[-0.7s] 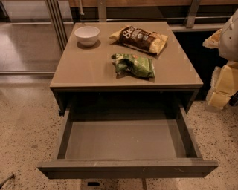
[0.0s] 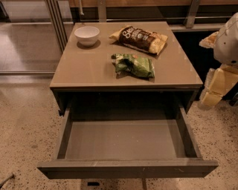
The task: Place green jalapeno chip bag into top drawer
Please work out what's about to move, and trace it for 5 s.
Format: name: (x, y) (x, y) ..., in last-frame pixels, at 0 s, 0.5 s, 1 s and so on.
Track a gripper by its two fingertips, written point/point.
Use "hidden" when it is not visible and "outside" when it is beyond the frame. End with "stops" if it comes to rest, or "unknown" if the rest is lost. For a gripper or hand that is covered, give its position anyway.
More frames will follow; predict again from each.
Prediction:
green jalapeno chip bag: (134, 66) (134, 66) (134, 66) (134, 66) (134, 66) (133, 66) (132, 67) (131, 67) (129, 67) (129, 70) (129, 75)
robot gripper with yellow fingers: (200, 44)/(202, 107) (188, 41)/(184, 100) (179, 40)/(171, 93) (171, 41)/(161, 89) (163, 45)/(152, 88) (154, 51)/(146, 84) (145, 57)/(139, 81) (139, 62)/(135, 77) (139, 63)/(136, 73) (140, 65)/(138, 71) (142, 67)/(140, 73)

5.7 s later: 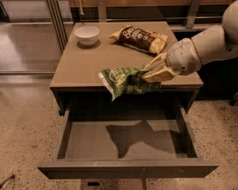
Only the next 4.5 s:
green jalapeno chip bag: (129, 81) (133, 104) (139, 122) (143, 132) (143, 133) (143, 133) (141, 129) (139, 126) stops
robot gripper with yellow fingers: (144, 70)/(142, 77) (147, 90)/(146, 98) (152, 110)/(152, 118) (156, 122)/(156, 130) (156, 123)/(156, 131) (156, 125)/(155, 132) (152, 122)/(152, 128) (150, 121)/(150, 126) stops

